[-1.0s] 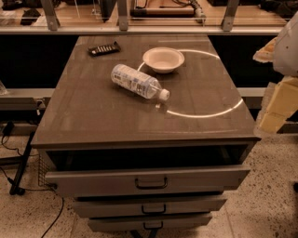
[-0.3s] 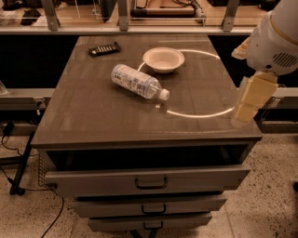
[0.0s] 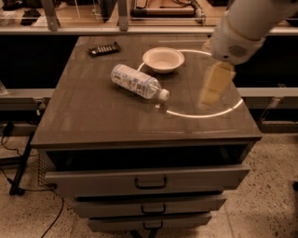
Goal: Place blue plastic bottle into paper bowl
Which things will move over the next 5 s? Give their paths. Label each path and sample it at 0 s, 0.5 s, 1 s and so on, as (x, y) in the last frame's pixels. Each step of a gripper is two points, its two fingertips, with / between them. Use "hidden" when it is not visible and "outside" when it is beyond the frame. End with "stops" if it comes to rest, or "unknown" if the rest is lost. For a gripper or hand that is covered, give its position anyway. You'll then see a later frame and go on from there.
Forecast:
clear plastic bottle with blue label: (139, 82) (139, 82) (139, 82) (139, 82) (139, 82) (139, 82) (139, 82) (139, 81) (138, 78) (142, 61) (152, 40)
robot gripper with yellow fingers: (203, 107)/(203, 47) (174, 104)/(180, 51) (155, 104)/(163, 55) (140, 106)/(150, 58) (124, 107)/(137, 62) (125, 106)/(138, 63) (126, 101)/(139, 68) (128, 94)/(139, 72) (131, 88)/(139, 71) (135, 71)/(144, 54) (146, 51)/(154, 33)

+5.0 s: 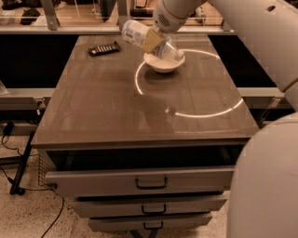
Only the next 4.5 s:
clear plastic bottle with blue label: (152, 40) (157, 40) (160, 42) (161, 45) (162, 49) stops
robot gripper with yellow fingers: (146, 51)/(154, 33) (151, 49)/(159, 33) (153, 51)/(162, 35) (154, 53)/(163, 37) (156, 56)/(164, 40) (155, 57)/(166, 37) (152, 58)/(167, 33) (155, 51)/(173, 24) (170, 34)/(189, 6) outside

